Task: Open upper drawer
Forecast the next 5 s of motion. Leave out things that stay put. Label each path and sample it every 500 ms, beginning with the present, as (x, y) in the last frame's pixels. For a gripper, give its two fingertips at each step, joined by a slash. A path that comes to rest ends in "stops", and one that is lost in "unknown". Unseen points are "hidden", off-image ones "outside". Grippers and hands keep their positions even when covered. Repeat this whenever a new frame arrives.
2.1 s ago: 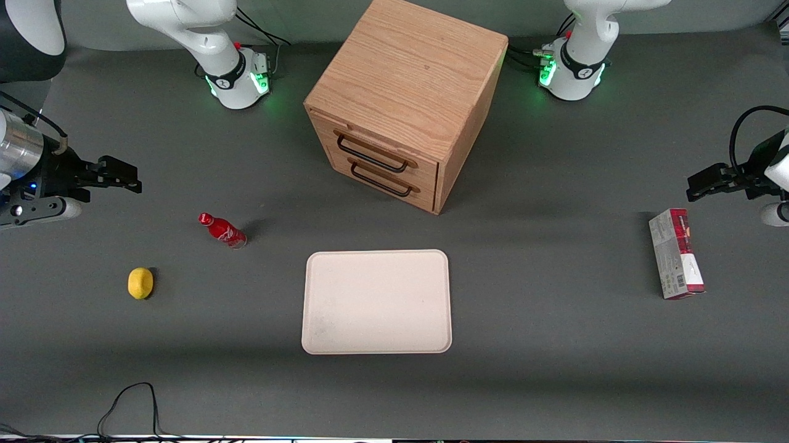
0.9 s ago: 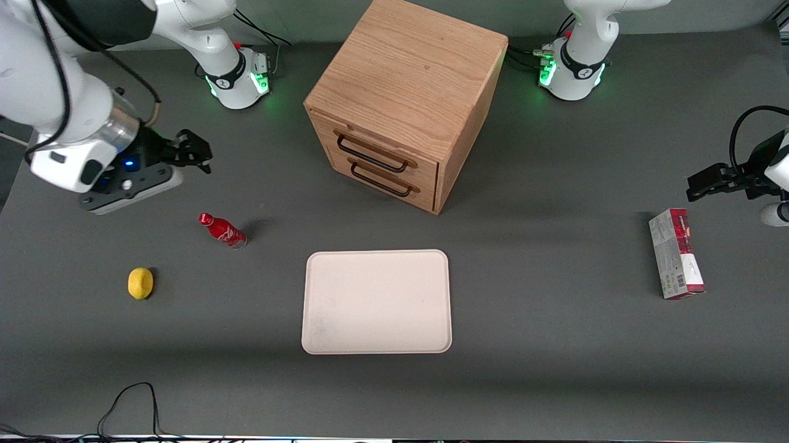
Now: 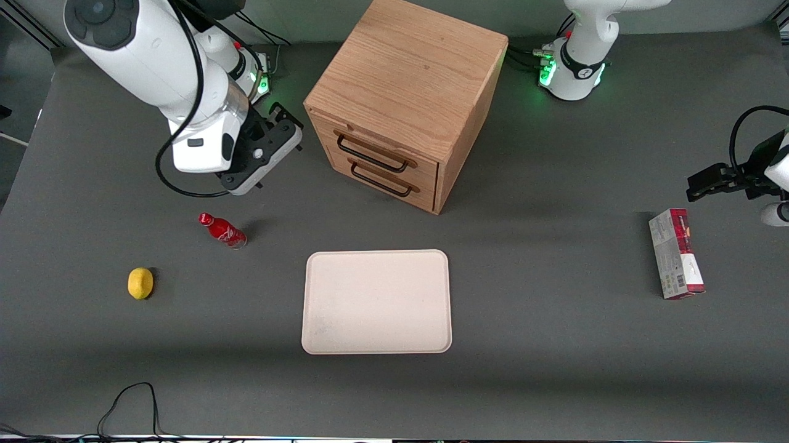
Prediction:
wooden upper drawer with black handle: (399, 101) (399, 101) (399, 101) (399, 101) (399, 101) (399, 101) (399, 101) (399, 101) (399, 102) (395, 110) (391, 119)
gripper: (261, 183)/(297, 149) (297, 185)/(323, 148) (329, 173)/(345, 134) (342, 175)/(355, 137) (349, 183)/(362, 146) (355, 187)/(368, 151) (358, 188)/(371, 153) (360, 190)/(374, 156) (359, 192)/(372, 158) (352, 201)/(366, 166) (345, 210)/(360, 176)

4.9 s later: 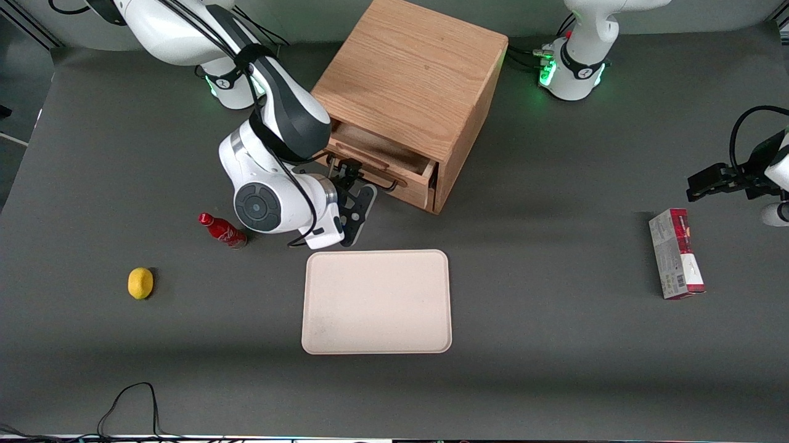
wooden upper drawer with black handle: (391, 118) (390, 121) (386, 127) (382, 134) (378, 142) (374, 148) (373, 152) (368, 160) (364, 168) (359, 175) (356, 182)
gripper: (345, 209)/(360, 175) (346, 213)/(360, 178) (344, 221)/(359, 186) (342, 225)/(357, 191) (337, 234)/(352, 200) (332, 241)/(348, 207) (329, 246)/(345, 212) (325, 253)/(341, 218) (316, 263)/(333, 229) (313, 268)/(330, 234) (304, 275)/(322, 242)

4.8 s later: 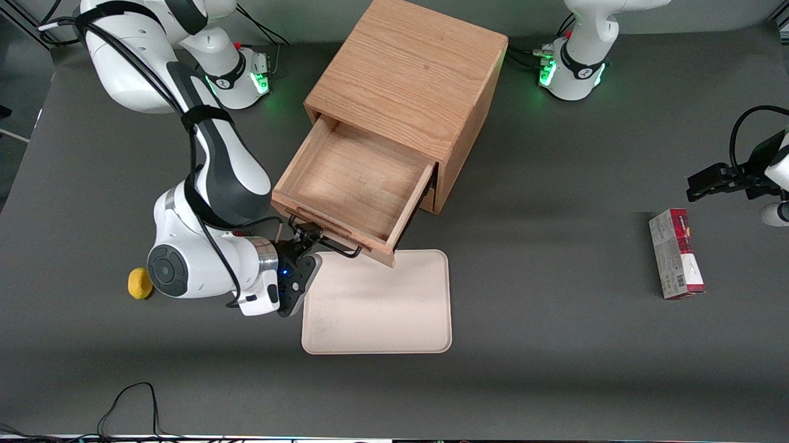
gripper: (307, 273)/(325, 239) (303, 278)/(321, 245) (298, 284)/(317, 249) (293, 286)/(313, 251) (271, 273)/(298, 240) (226, 236)/(262, 208) (156, 194)/(199, 175) (119, 194)/(163, 181) (98, 204)/(144, 195) (91, 202)/(136, 194) (93, 191)/(137, 181)

